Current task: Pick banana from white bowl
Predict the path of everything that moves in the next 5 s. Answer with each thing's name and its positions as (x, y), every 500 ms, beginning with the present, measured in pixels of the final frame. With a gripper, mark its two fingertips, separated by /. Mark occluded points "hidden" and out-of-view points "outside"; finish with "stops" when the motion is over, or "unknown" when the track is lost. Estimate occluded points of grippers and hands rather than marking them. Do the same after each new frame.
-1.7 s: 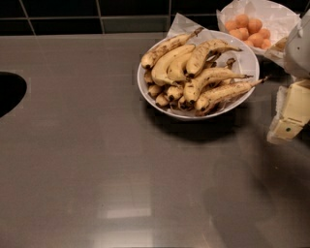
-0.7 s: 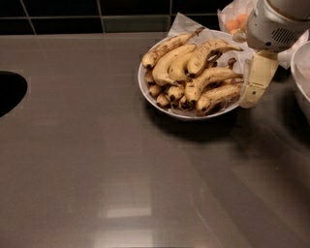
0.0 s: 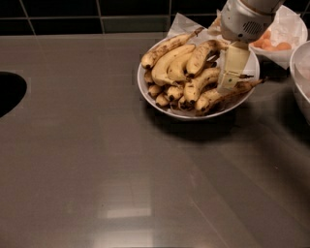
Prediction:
robot gripper: (222, 91)/(208, 31) (217, 80)/(201, 21) (207, 60)/(191, 8) (201, 49)/(188, 2) (201, 49)/(188, 0) (203, 48)/(191, 0) (206, 53)/(195, 0) (208, 60)/(198, 4) (207, 67)/(197, 17) (206, 71)/(196, 27) (208, 67)/(197, 30)

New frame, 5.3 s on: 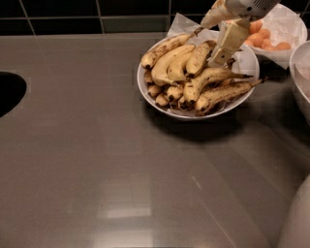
robot gripper: (212, 65)/(202, 26) (210, 66)/(200, 27) (208, 66)/(197, 31) (208, 67)/(197, 33) (209, 69)/(200, 35) (210, 72)/(200, 38) (209, 74)/(199, 39) (206, 72)/(198, 41) (205, 67)/(198, 41) (204, 63)/(198, 42) (203, 61)/(197, 40)

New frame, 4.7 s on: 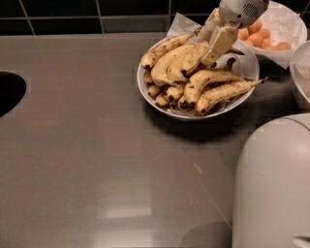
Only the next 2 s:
spotted yellow banana: (204, 53) (202, 50) (200, 48) (197, 47) (195, 46)
robot gripper: (204, 63)/(198, 42) (202, 60)/(196, 40) (201, 56)/(195, 36) (200, 51)/(194, 32) (199, 46)/(193, 28)

